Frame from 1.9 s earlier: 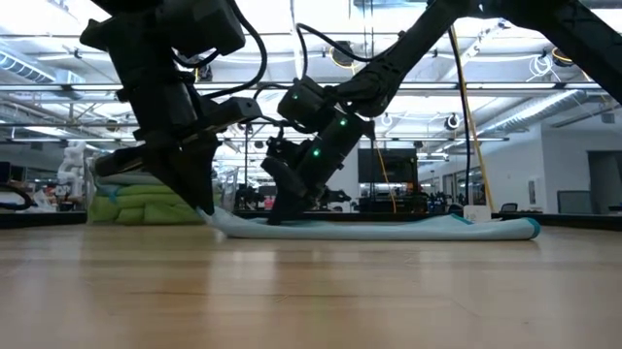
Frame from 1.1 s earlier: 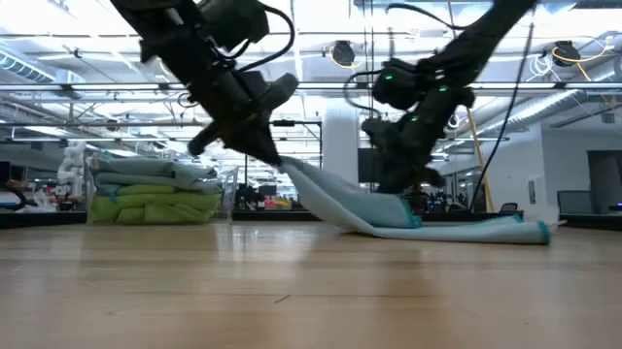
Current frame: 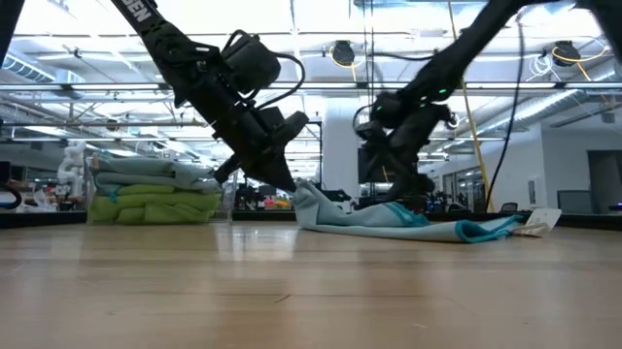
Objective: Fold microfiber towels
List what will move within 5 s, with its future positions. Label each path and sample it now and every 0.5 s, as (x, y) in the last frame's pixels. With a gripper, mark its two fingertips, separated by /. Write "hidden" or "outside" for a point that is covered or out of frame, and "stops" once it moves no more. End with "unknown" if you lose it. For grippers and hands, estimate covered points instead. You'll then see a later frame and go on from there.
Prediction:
light blue microfiber towel with teal trim: (408, 219) (408, 219) (408, 219) (408, 218) (411, 202) (424, 168) (473, 139) (472, 151) (425, 184) (408, 200) (412, 204)
robot's left gripper: (296, 190)/(296, 190) (296, 190)/(296, 190) (296, 190)/(296, 190) (299, 186)/(300, 186) (315, 150)/(315, 150) (348, 81)/(348, 81) outside (349, 88)/(349, 88) (344, 140)/(344, 140) (342, 147)/(342, 147) (332, 172)/(333, 172)
robot's right gripper: (362, 180)/(382, 200) (366, 204)/(388, 220) (357, 210)/(373, 223) (364, 227)/(364, 227) (368, 175)/(368, 175) (409, 105)/(409, 105) outside (395, 106)/(395, 106) (402, 149)/(402, 149) (415, 147)/(415, 147) (445, 171)/(445, 172)

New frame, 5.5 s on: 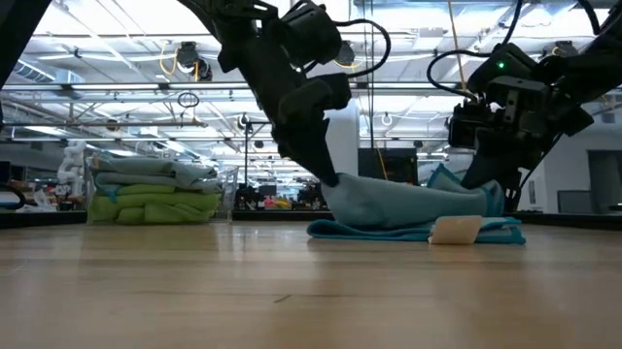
light blue microfiber towel with teal trim: (416, 209) (418, 209) (426, 216) (428, 217) (428, 217) (425, 220) (422, 225) (420, 228) stops
robot's left gripper: (336, 181)/(336, 181) (333, 185)/(334, 184) (333, 180)/(337, 167) (385, 148)/(395, 134) (373, 189)/(383, 178) (361, 190)/(368, 173) (355, 164)/(364, 151) (359, 191)/(365, 182) (360, 225)/(365, 225) (358, 233)/(359, 233) (356, 236)/(356, 236)
robot's right gripper: (464, 181)/(464, 182) (467, 173)/(467, 174) (483, 138)/(473, 167) (446, 119)/(447, 148) (448, 176)/(453, 187) (465, 189)/(466, 193) (465, 169)/(467, 173) (490, 163)/(499, 176) (499, 161)/(508, 174) (485, 182)/(502, 197) (476, 205)/(510, 229)

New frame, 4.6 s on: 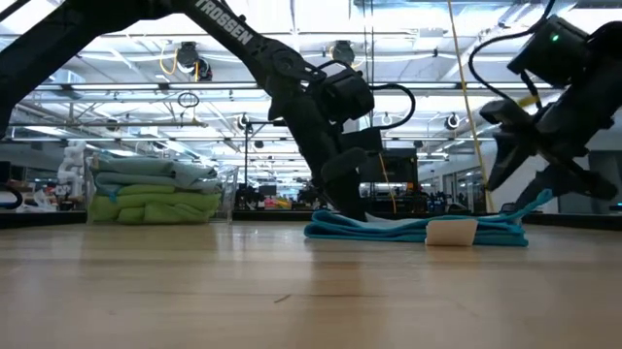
light blue microfiber towel with teal trim: (419, 229) (419, 229) (418, 229) (407, 222) (384, 208) (369, 202) (357, 196) (356, 190) (370, 189) (370, 182) (376, 188)
robot's left gripper: (356, 234)/(357, 234) (356, 236)/(357, 236) (356, 236)/(357, 236) (357, 200)/(358, 200) (332, 188)/(332, 188) (319, 155)/(319, 155) (314, 143)/(314, 143) (316, 62)/(316, 60) (338, 107)/(338, 106) (321, 168)/(322, 169) (318, 29)/(318, 27)
robot's right gripper: (488, 186)/(510, 203) (471, 206)/(504, 230) (485, 224)/(506, 238) (483, 222)/(483, 222) (445, 179)/(445, 179) (439, 156)/(439, 157) (428, 156)/(428, 156) (440, 94)/(440, 94) (449, 123)/(449, 123) (434, 165)/(434, 165) (481, 11)/(481, 12)

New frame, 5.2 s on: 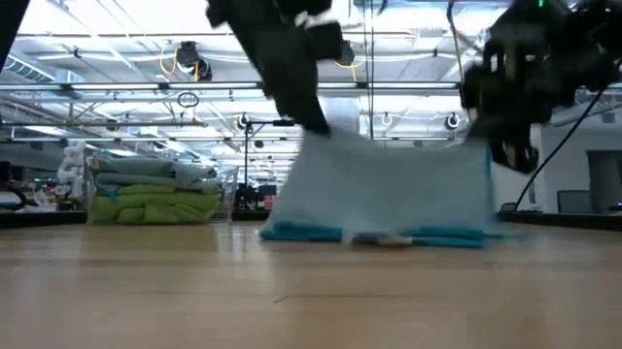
light blue microfiber towel with teal trim: (383, 194) (374, 201) (364, 210) (362, 213) (359, 216) (358, 218) (358, 218) (371, 219) (377, 220) (366, 219) (352, 213)
robot's left gripper: (327, 127)/(327, 126) (320, 161)/(320, 160) (302, 188)/(302, 189) (305, 133)/(309, 120) (322, 214)/(323, 213) (321, 181)/(324, 176) (324, 186)/(328, 182) (328, 237)/(332, 235) (344, 235)/(348, 232) (354, 229)/(357, 226) (351, 192)/(355, 186)
robot's right gripper: (464, 126)/(464, 126) (443, 160)/(443, 160) (437, 176)/(439, 180) (433, 137)/(442, 170) (414, 180)/(416, 184) (421, 211)/(421, 211) (462, 171)/(484, 190) (430, 195)/(484, 234) (405, 203)/(453, 243) (400, 226)/(426, 248) (407, 245)/(410, 248)

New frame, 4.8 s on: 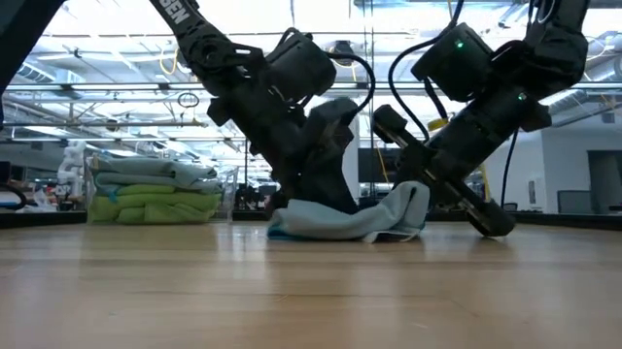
light blue microfiber towel with teal trim: (350, 217) (355, 207) (358, 125) (362, 64) (369, 56) (371, 51) (371, 45) (370, 39) (368, 37) (366, 37) (332, 56)
robot's left gripper: (355, 225)/(359, 221) (323, 117)/(326, 112) (321, 77)/(331, 57) (336, 50)/(343, 20) (339, 41)/(329, 4) (380, 46)/(364, 14) (391, 49)/(375, 18) (376, 61)/(364, 29) (370, 56)/(360, 27) (360, 39)/(360, 37) (342, 51)/(342, 50)
robot's right gripper: (411, 249)/(415, 253) (382, 194)/(384, 197) (367, 93)/(367, 96) (372, 35)/(372, 37) (381, 33)/(381, 35) (378, 28)/(378, 30) (383, 23)/(383, 25) (379, 17)/(378, 19) (377, 17)/(376, 18) (378, 19)/(377, 22) outside/(388, 23)

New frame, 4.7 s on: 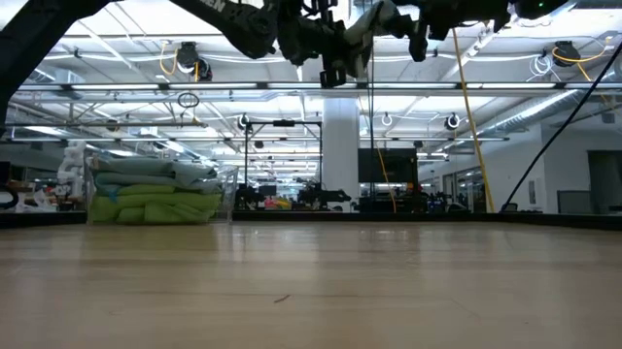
light blue microfiber towel with teal trim: (365, 37) (310, 69) (246, 95) (197, 121) (177, 143) (163, 147) (155, 153) (155, 155) (158, 156) (162, 158) (165, 159)
robot's left gripper: (354, 42)/(354, 41) (328, 54)/(328, 53) (251, 64)/(252, 64) (201, 101)/(202, 101) (164, 119)/(167, 118) (147, 131)/(166, 131) (144, 124)/(179, 125) (151, 128)/(155, 128) (173, 188)/(173, 188) (182, 168)/(182, 168) (148, 154)/(148, 154)
robot's right gripper: (381, 10)/(378, 23) outside/(398, 24) (407, 5)/(404, 32) (409, 7)/(407, 35) (411, 2)/(408, 31) (410, 7)/(407, 35) (410, 7)/(407, 35) (409, 7)/(407, 35) (413, 1)/(410, 30) (413, 1)/(409, 30) (409, 11)/(407, 40)

